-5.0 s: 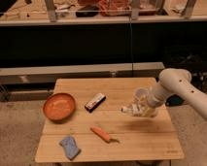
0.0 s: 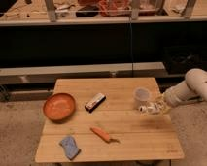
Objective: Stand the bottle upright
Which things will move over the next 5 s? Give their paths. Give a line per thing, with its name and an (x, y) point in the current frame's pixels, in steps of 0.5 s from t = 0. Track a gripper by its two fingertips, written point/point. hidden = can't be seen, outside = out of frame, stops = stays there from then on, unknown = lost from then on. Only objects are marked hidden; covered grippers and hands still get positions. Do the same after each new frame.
clear plastic bottle with white cap: (154, 109) (155, 109) (156, 109) (157, 110) (158, 110) (158, 111) (159, 111) (160, 112) (161, 112) (162, 113) (162, 113)
robot's right gripper: (155, 109)/(155, 108) (156, 109)/(155, 108) (155, 109)/(154, 108) (155, 109)/(154, 108) (156, 110)/(155, 109) (156, 110)/(156, 109) (158, 111)/(157, 110) (158, 111)/(158, 110) (159, 112)/(159, 111) (161, 113)/(160, 111) (162, 113)/(161, 112)

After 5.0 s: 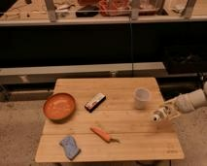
clear plastic bottle with white cap: (162, 113) (163, 113) (163, 112) (164, 112) (164, 112) (165, 111) (165, 111) (166, 110) (166, 110) stops
robot's right gripper: (162, 113)/(161, 112) (163, 114)/(162, 112) (165, 115)/(164, 114) (166, 115)/(166, 114) (168, 115)/(167, 114) (168, 115)/(168, 114) (168, 113)/(167, 112) (167, 112)/(167, 111) (167, 110)/(166, 109) stops

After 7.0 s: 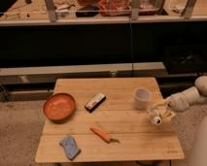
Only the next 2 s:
robot's right gripper: (154, 116)/(154, 115) (153, 118)/(153, 116) (154, 119)/(153, 117) (153, 118)/(153, 117) (150, 119)/(150, 117)

